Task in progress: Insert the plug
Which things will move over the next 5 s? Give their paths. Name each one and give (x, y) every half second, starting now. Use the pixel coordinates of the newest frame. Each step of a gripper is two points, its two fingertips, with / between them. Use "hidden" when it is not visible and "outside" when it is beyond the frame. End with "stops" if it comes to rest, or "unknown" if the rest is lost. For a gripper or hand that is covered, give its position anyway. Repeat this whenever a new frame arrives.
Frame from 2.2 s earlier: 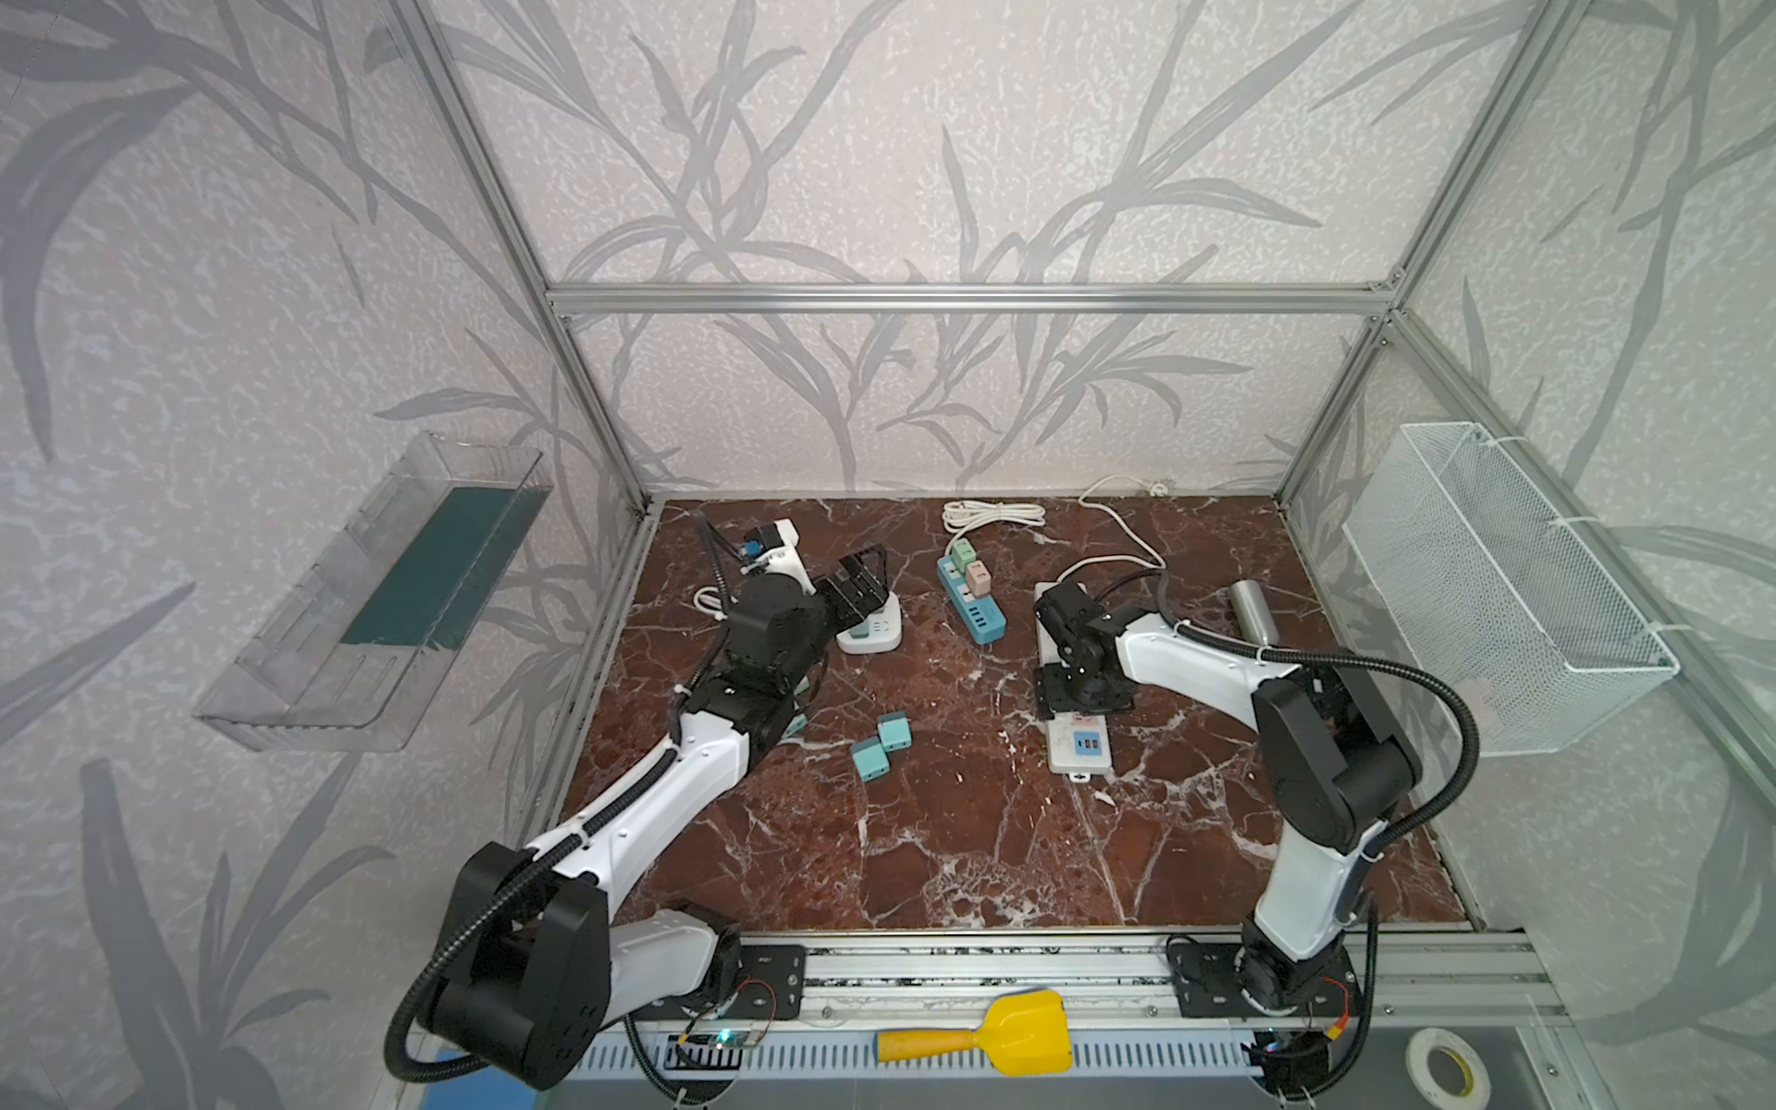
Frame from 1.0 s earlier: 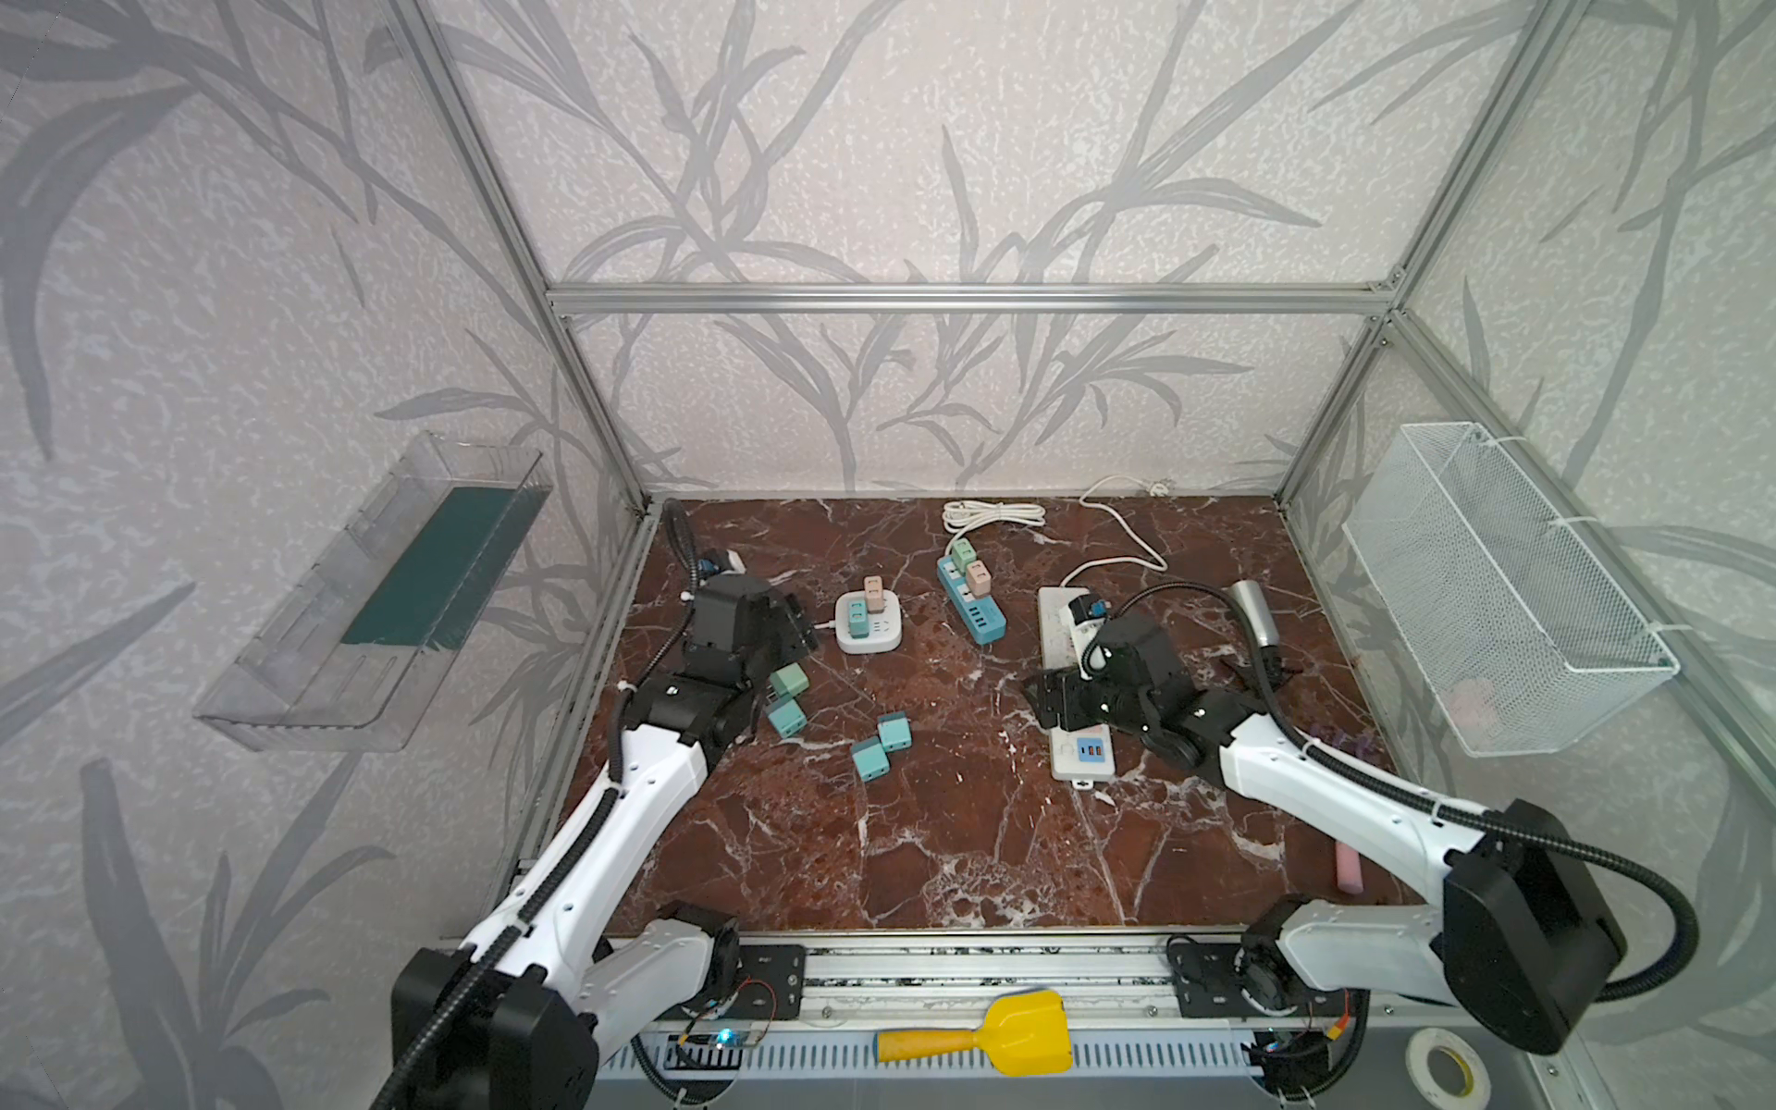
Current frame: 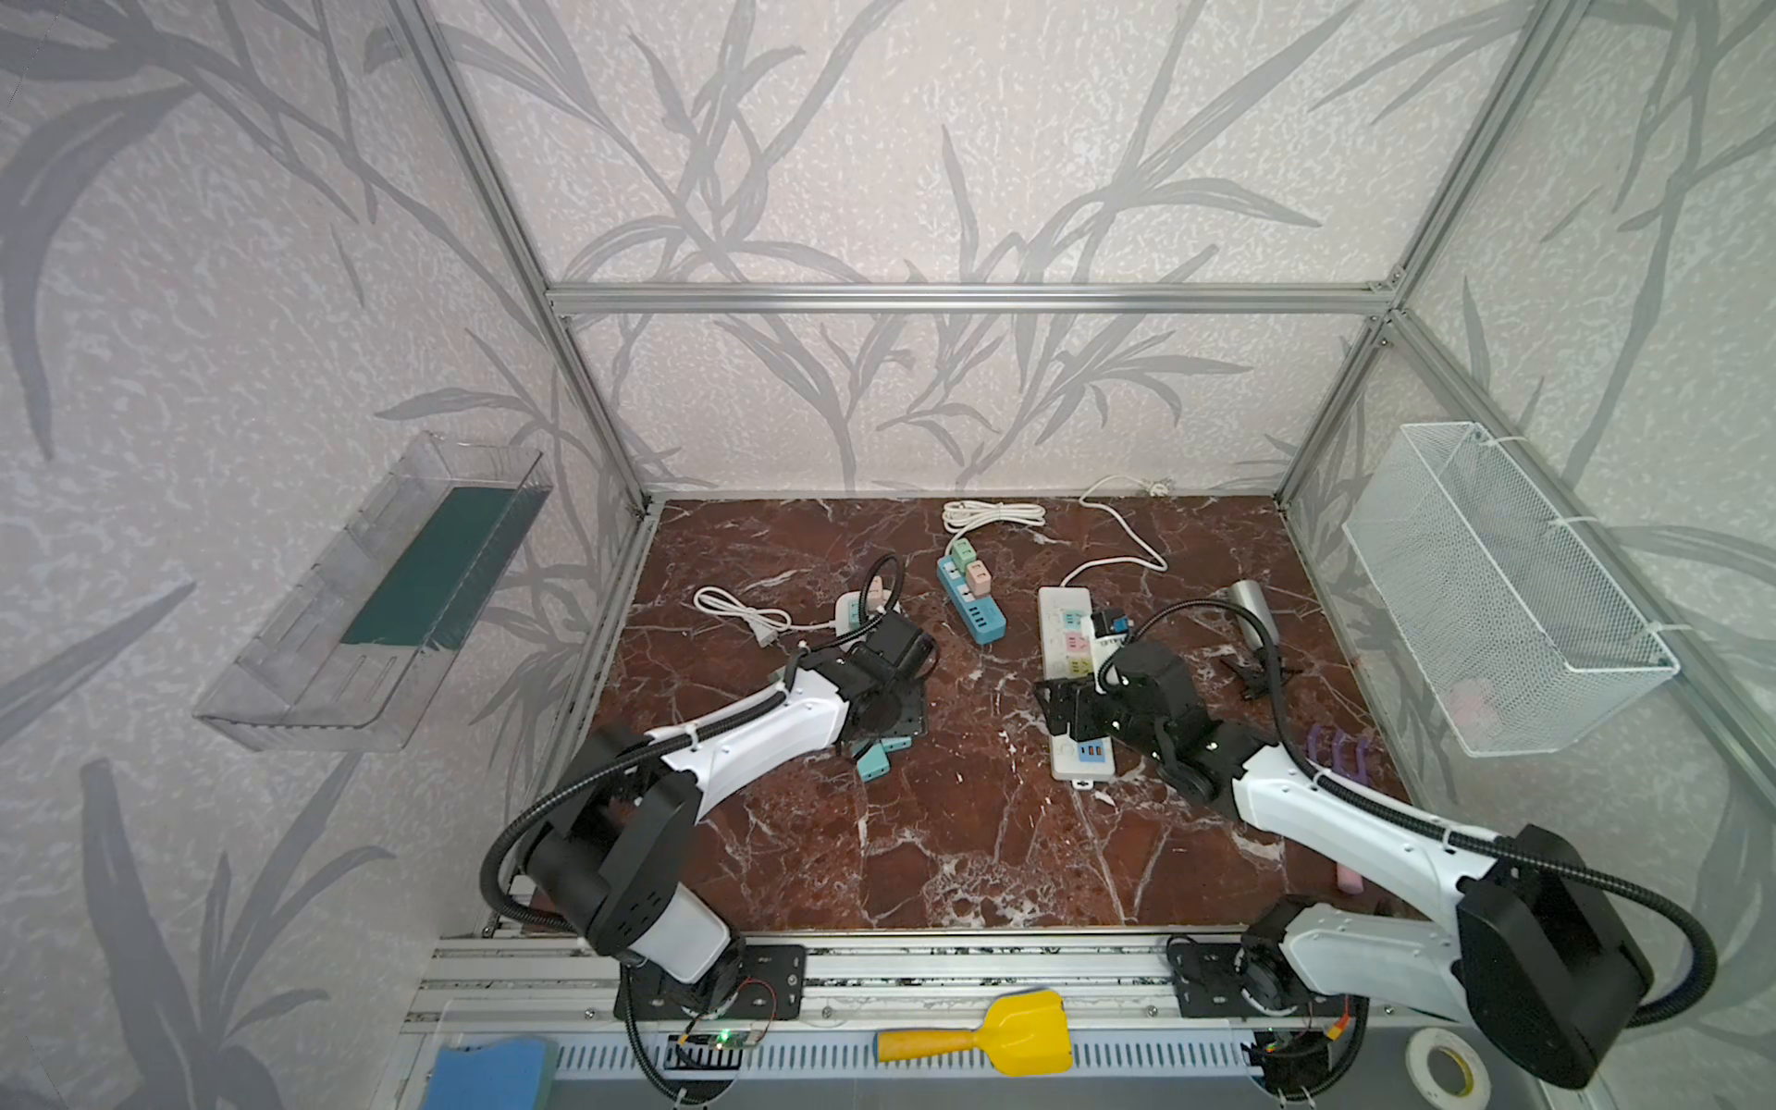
robot's left gripper: (867, 716)/(915, 713) (880, 724)/(928, 723) (908, 738)/(958, 738) (950, 728)/(1000, 728) (933, 686)/(980, 690) (926, 720)/(972, 727) (935, 752)/(984, 759) (943, 741)/(989, 754) (927, 747)/(969, 759) (933, 751)/(967, 761) (939, 731)/(966, 741)

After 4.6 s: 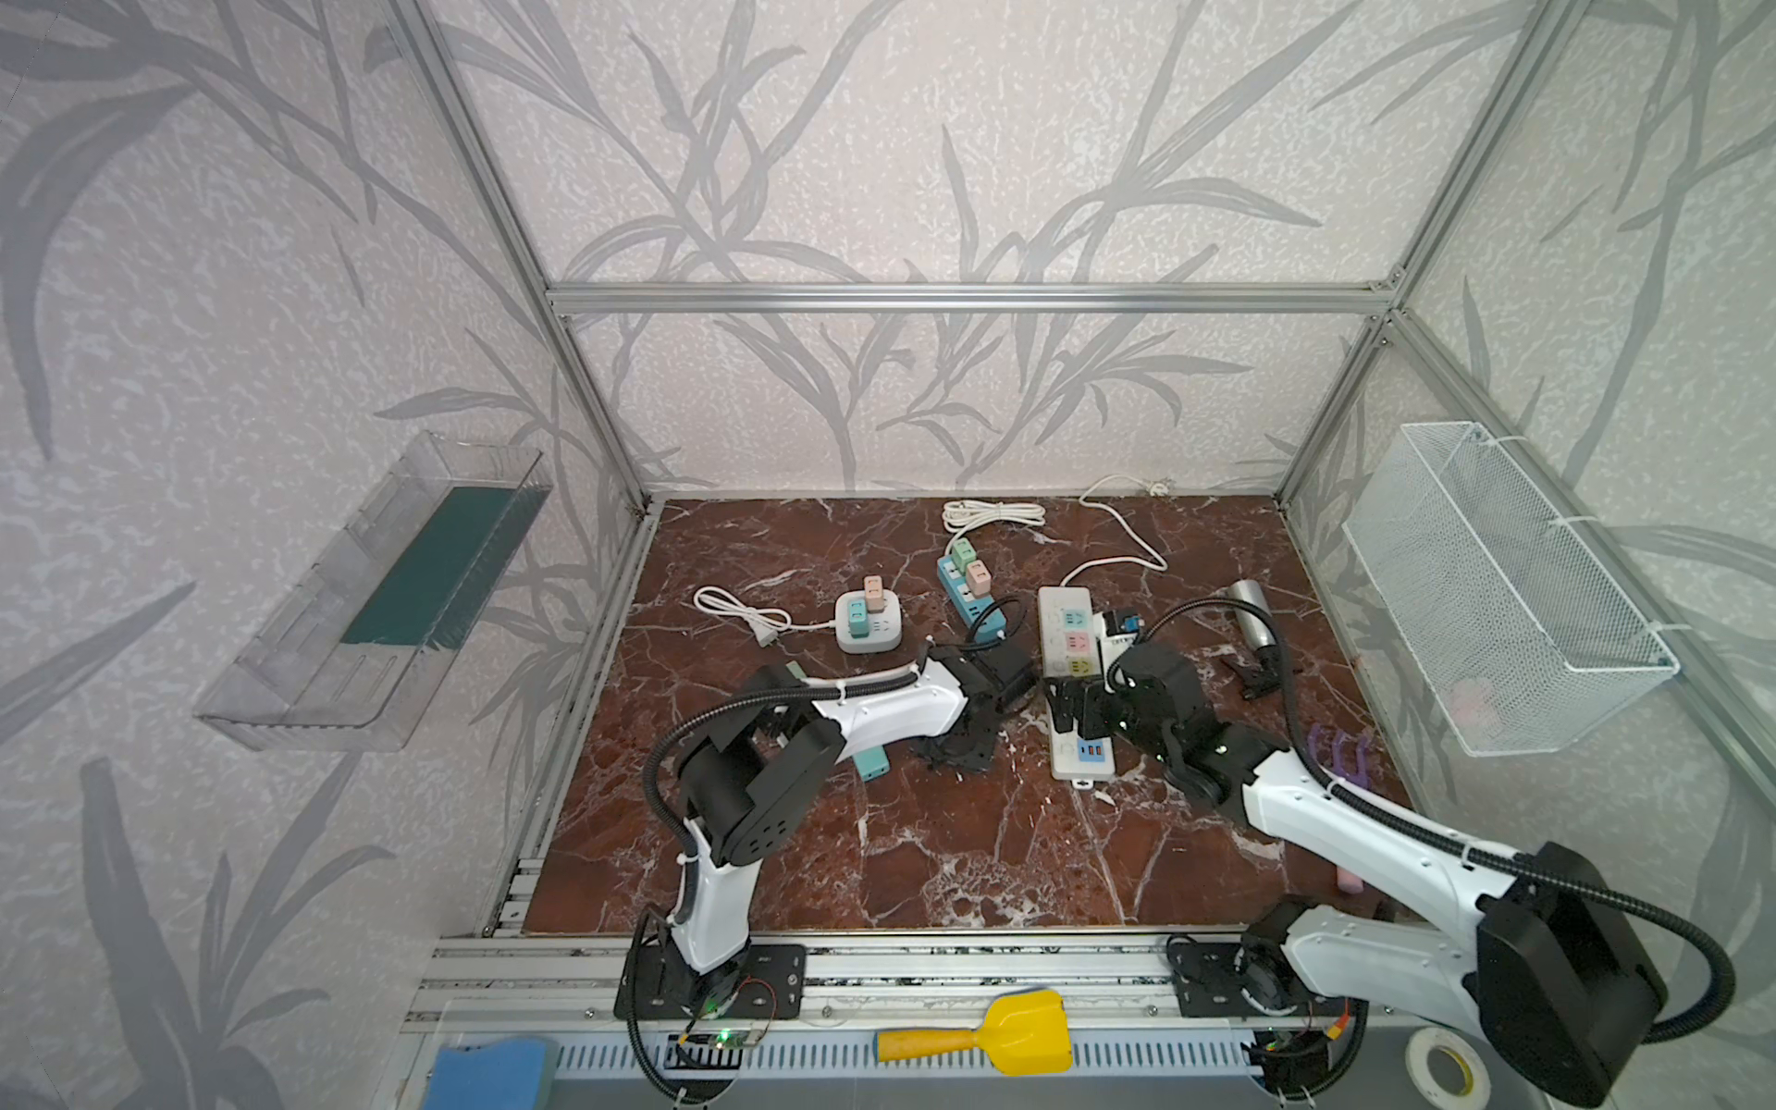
robot's left gripper: (936, 750)/(965, 758) (943, 688)/(970, 699) (969, 665)/(986, 689) (991, 655)/(1008, 682) (995, 658)/(1011, 686) (993, 659)/(1009, 687) (925, 578)/(988, 611) (890, 581)/(955, 585) stops
robot's right gripper: (1046, 683)/(1105, 675) (1052, 677)/(1110, 672) (1053, 635)/(1065, 630) (1010, 687)/(1041, 668) (997, 674)/(1016, 664) (995, 672)/(1007, 666) (1055, 613)/(1071, 610) (1072, 604)/(1089, 603) stops

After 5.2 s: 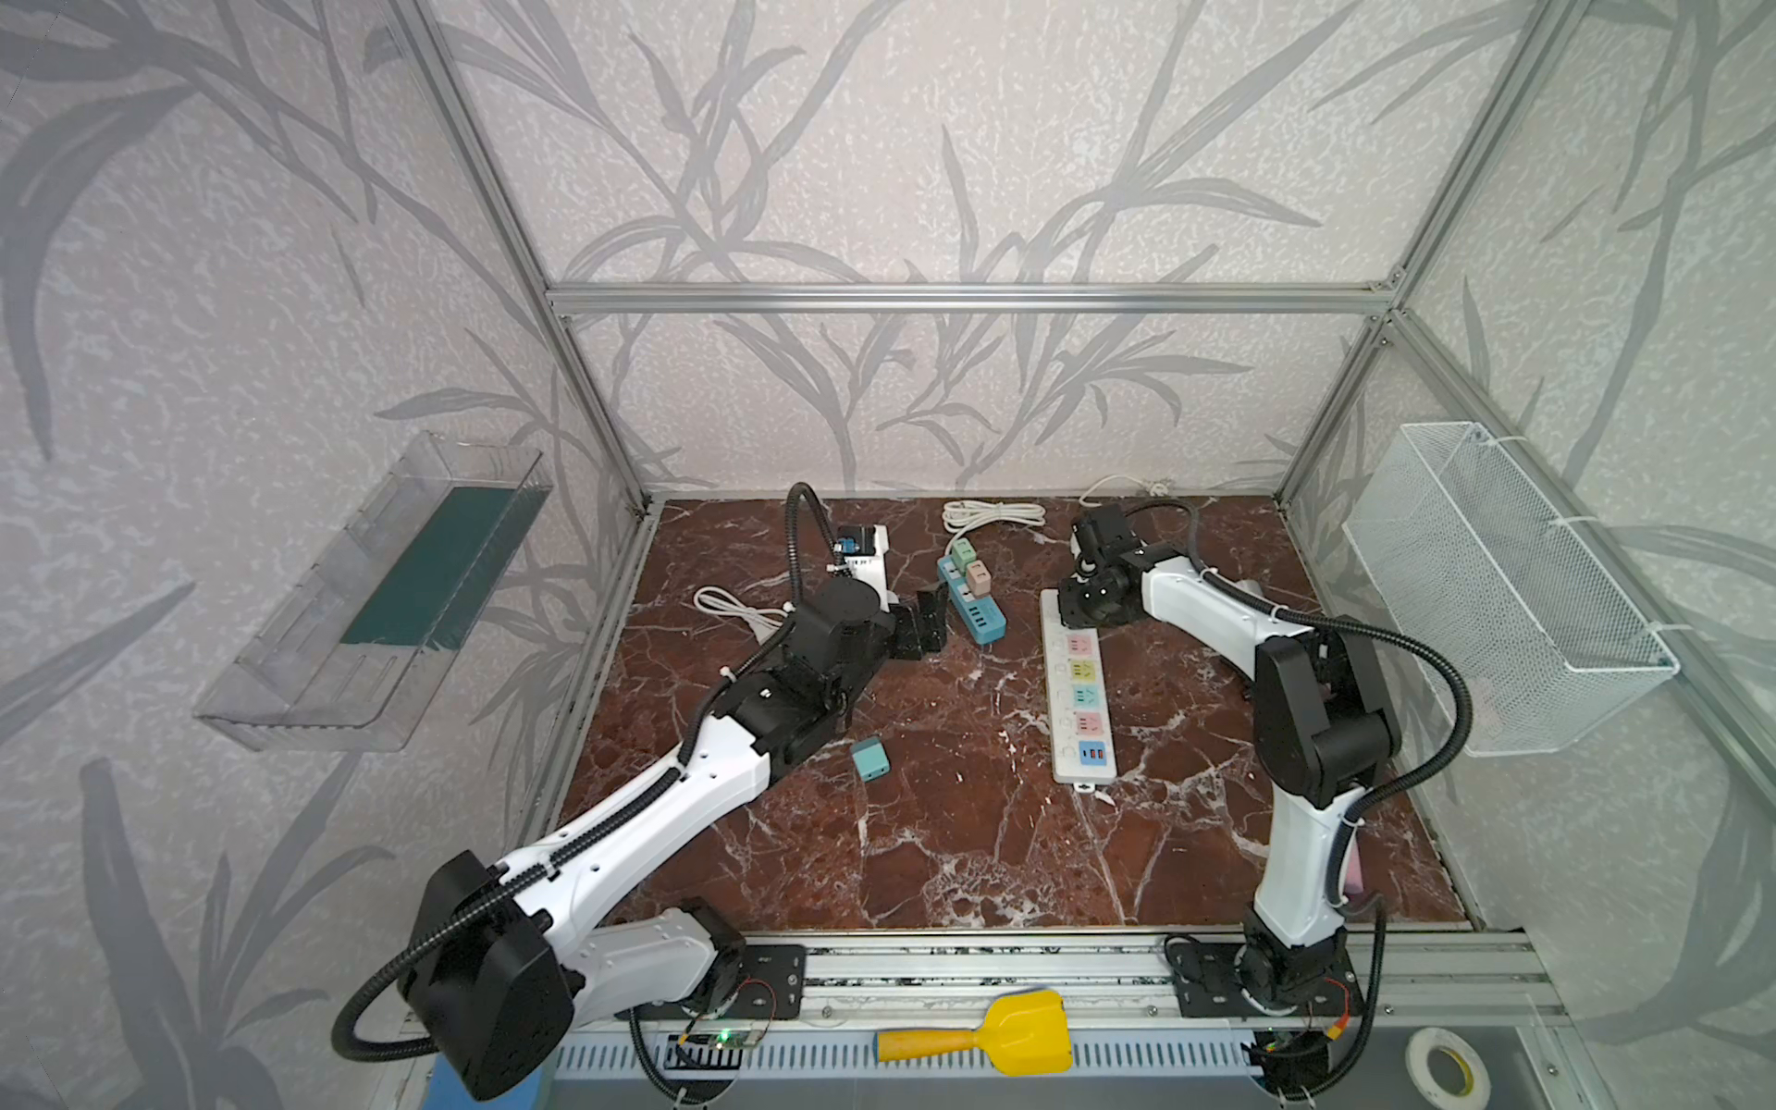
robot's left gripper: (883, 585)/(945, 586) (877, 581)/(940, 581) (874, 579)/(936, 578) (853, 565)/(916, 562) (838, 565)/(901, 560) (821, 564)/(884, 554) (822, 565)/(885, 556) (827, 569)/(889, 560) (829, 571)/(891, 562) (802, 603)/(864, 585) (780, 708)/(840, 684)
robot's right gripper: (1070, 613)/(1086, 613) (1068, 616)/(1085, 616) (1068, 616)/(1085, 616) (1064, 622)/(1107, 624) (1062, 601)/(1104, 603) (1079, 588)/(1115, 590) (1078, 596)/(1112, 598) (1080, 596)/(1116, 598) (1089, 616)/(1124, 619) (1114, 591)/(1158, 597) (1086, 658)/(1136, 657)

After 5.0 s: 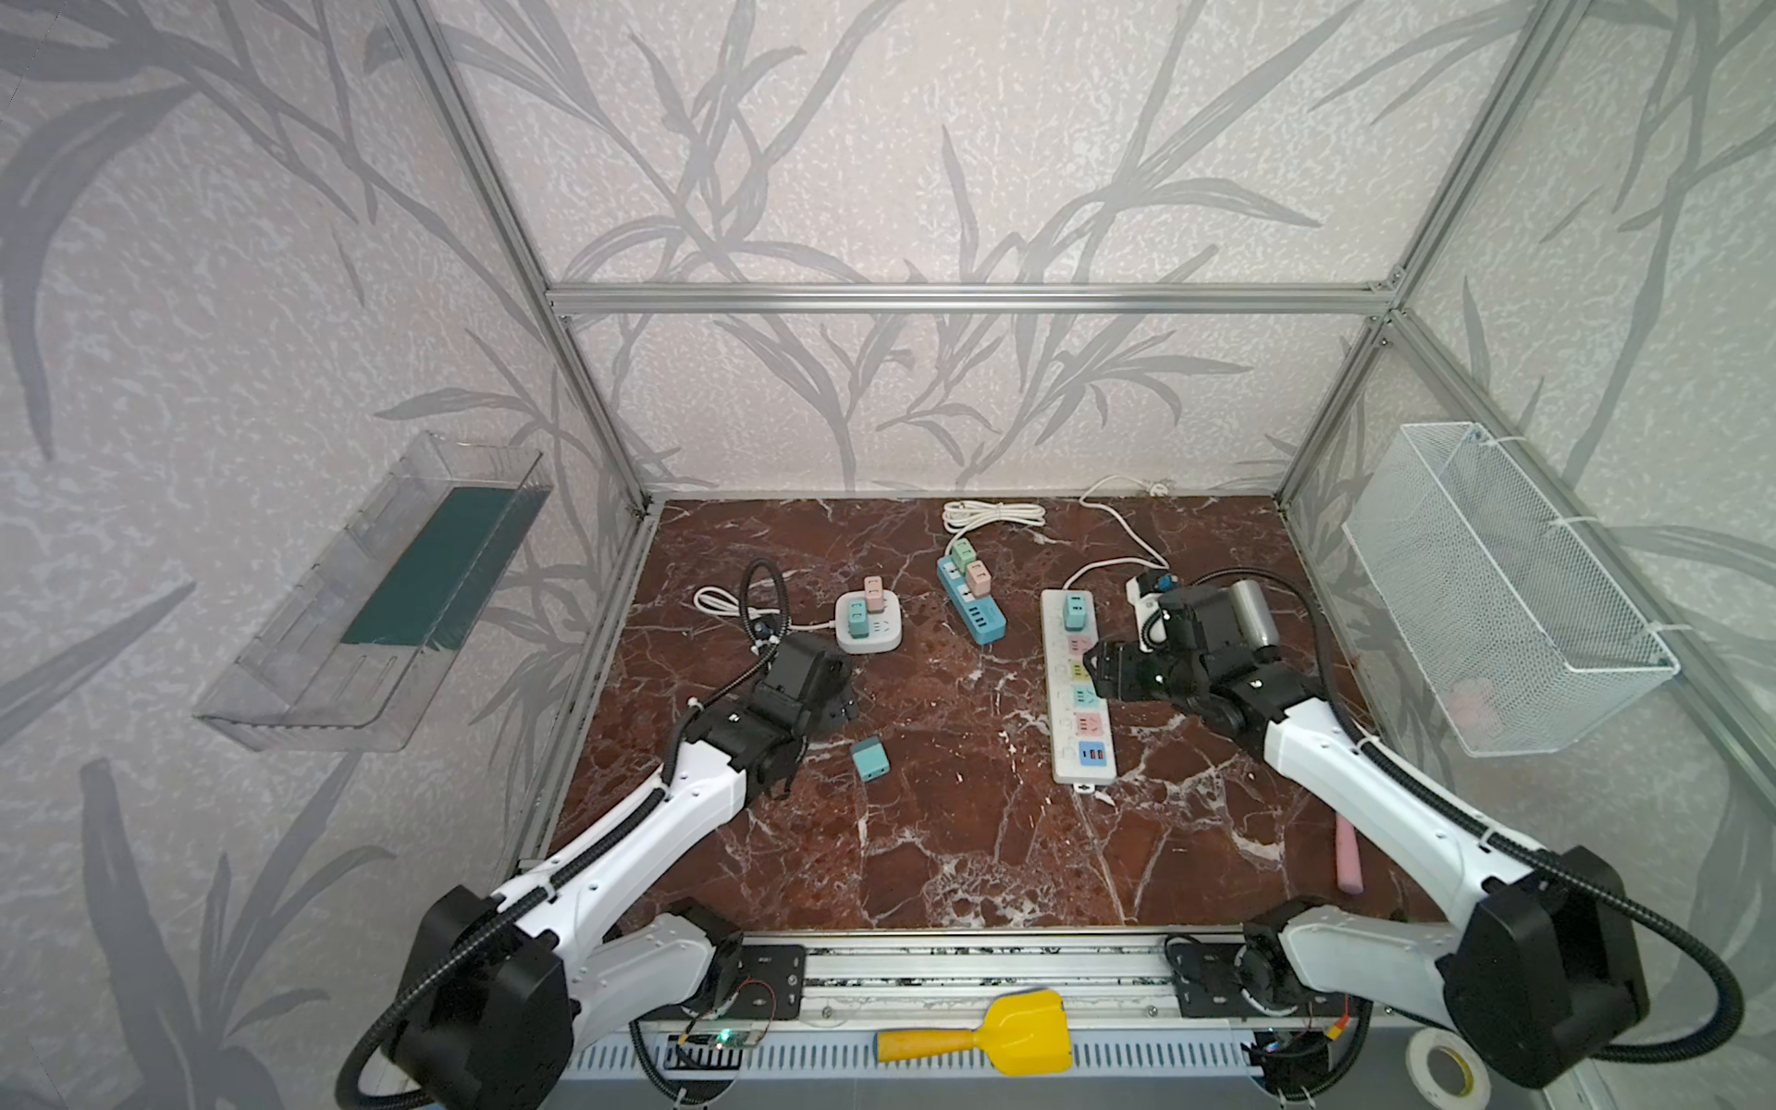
teal plug adapter: (869, 760) hidden hidden hidden (922, 721) (924, 724) hidden hidden hidden hidden (977, 652)
robot's left gripper: (780, 708)/(840, 684) (853, 767)/(904, 751) (897, 752)/(945, 740) (963, 705)/(1009, 700) (909, 679)/(958, 677) (921, 725)/(968, 725) (912, 730)/(961, 733) (919, 735)/(958, 738) (913, 737)/(949, 743) (920, 743)/(944, 748) (948, 670)/(973, 682)

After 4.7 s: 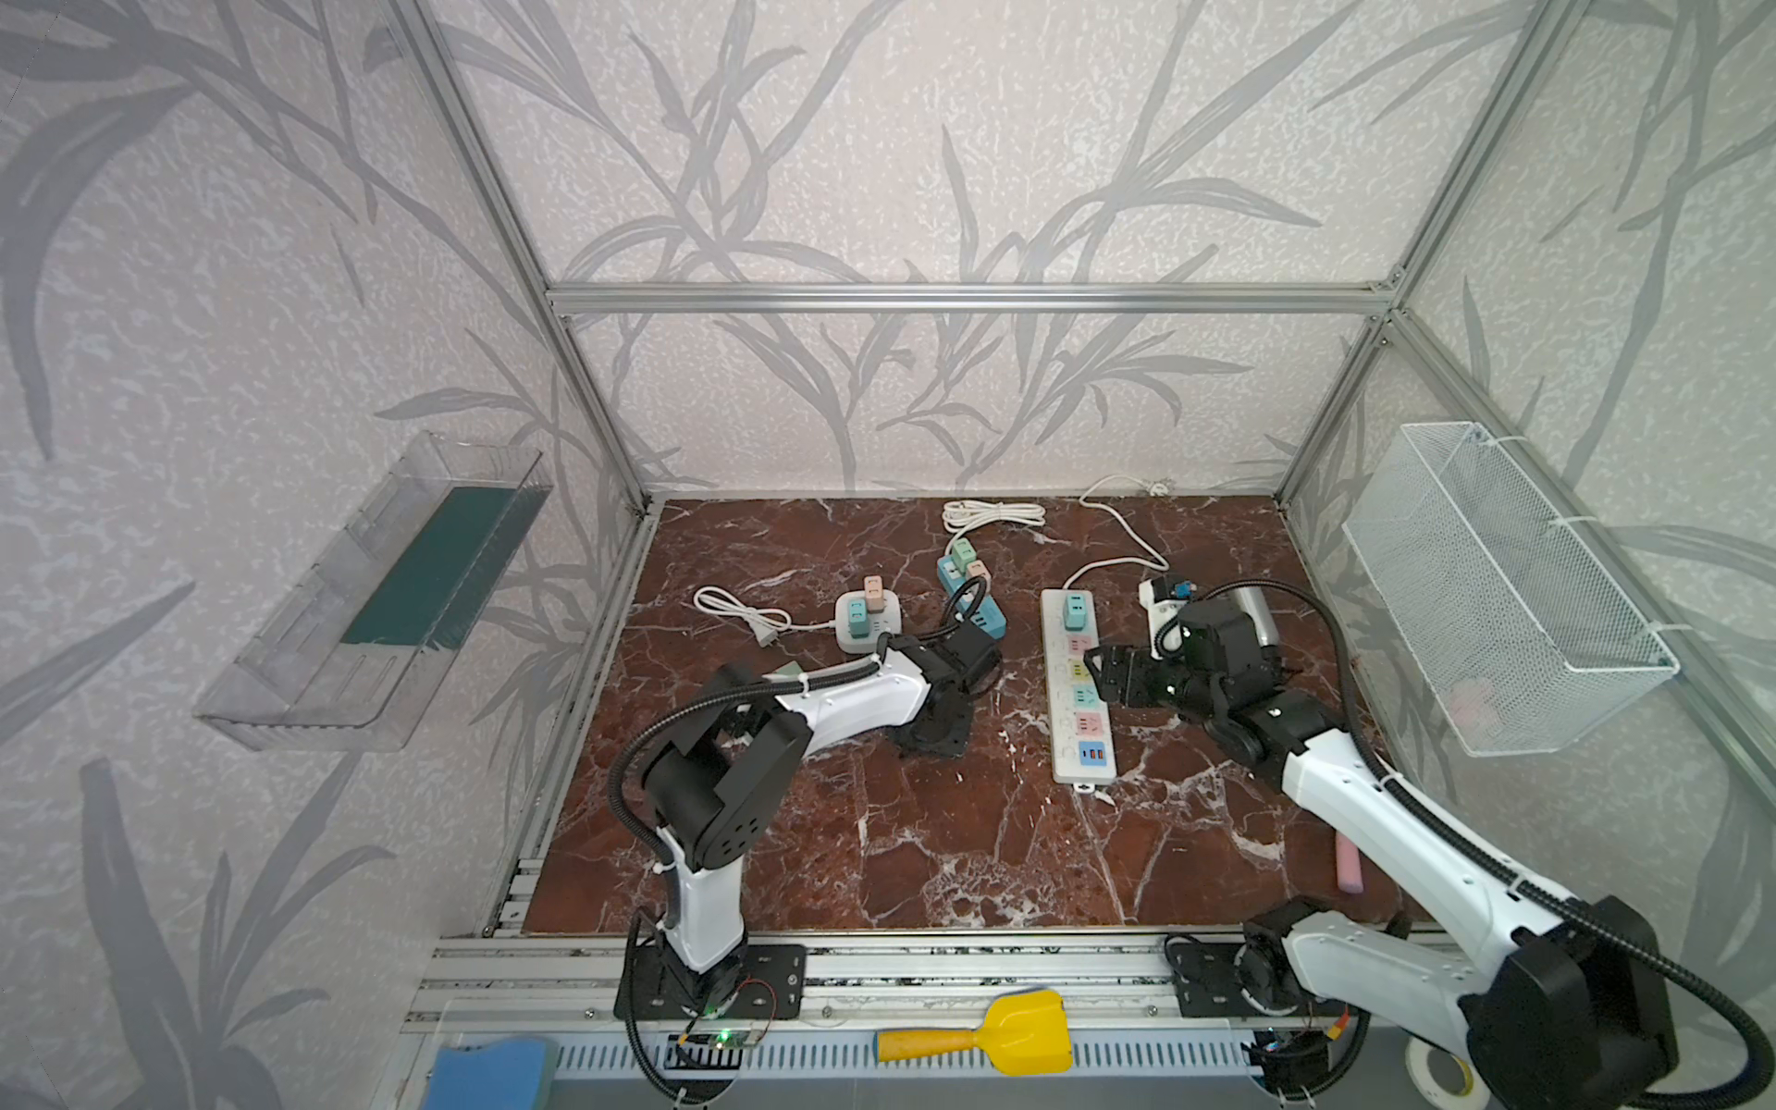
teal plug adapter: hidden (977, 652) (999, 663) (1001, 665) (1002, 666) hidden hidden hidden hidden hidden (1077, 638)
robot's left gripper: (921, 739)/(946, 746) (965, 649)/(986, 668) (991, 657)/(1008, 683) (999, 659)/(1015, 687) (969, 619)/(1011, 661) (822, 600)/(871, 580) (818, 616)/(860, 591) (813, 616)/(855, 590) stops
robot's right gripper: (1085, 657)/(1135, 657) (1085, 645)/(1109, 642) (1016, 663)/(1050, 645) (988, 671)/(1007, 660) (1018, 645)/(1034, 638) (1083, 626)/(1101, 623) (1079, 640)/(1097, 638) stops

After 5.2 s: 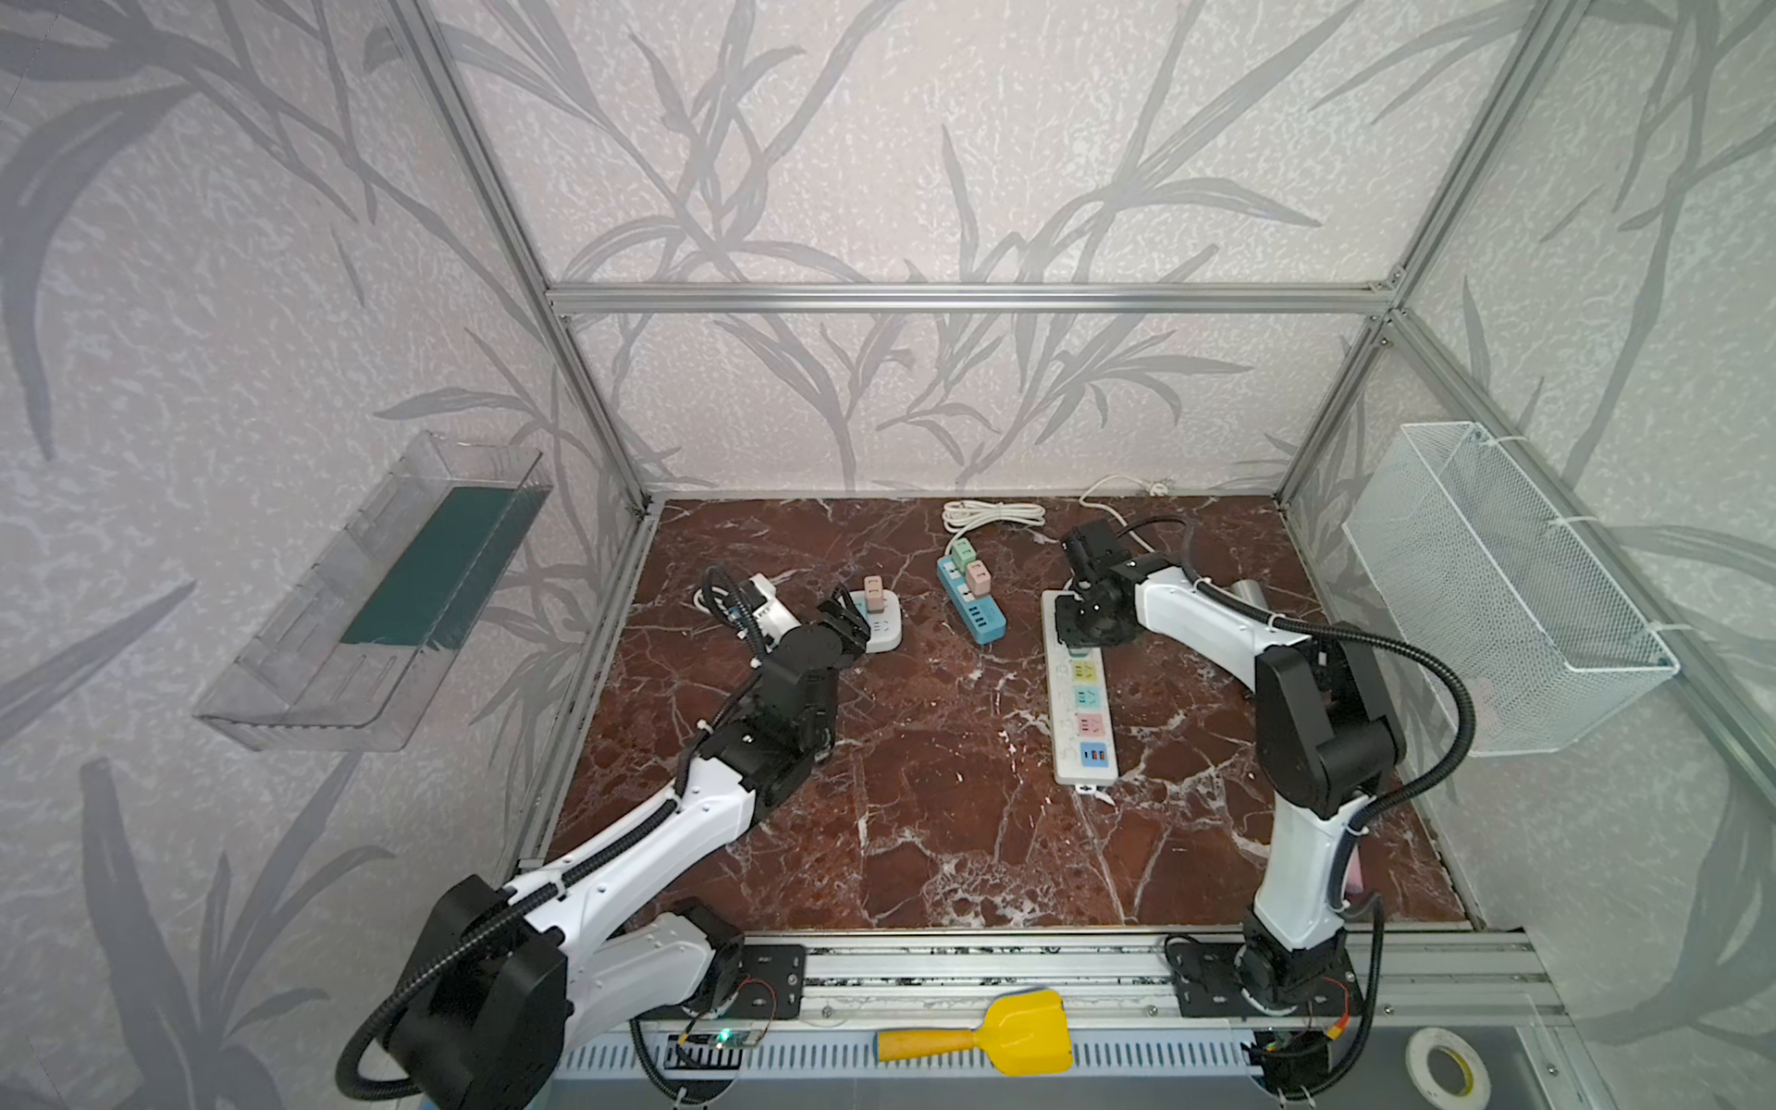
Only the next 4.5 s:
robot's left gripper: (805, 614)/(840, 586) (805, 615)/(840, 586) (806, 614)/(840, 586) (806, 615)/(841, 587) (805, 616)/(840, 587) (806, 617)/(840, 588) (805, 618)/(839, 589) (758, 610)/(820, 572) (750, 703)/(798, 670) (763, 722)/(797, 699)
robot's right gripper: (1070, 635)/(1087, 635) (1066, 638)/(1096, 638) (1074, 612)/(1115, 613) (1089, 614)/(1128, 615) (1086, 619)/(1125, 621) (1086, 615)/(1125, 616) (1083, 619)/(1122, 620) (1062, 616)/(1112, 612) (1042, 690)/(1091, 681) (1038, 678)/(1087, 670)

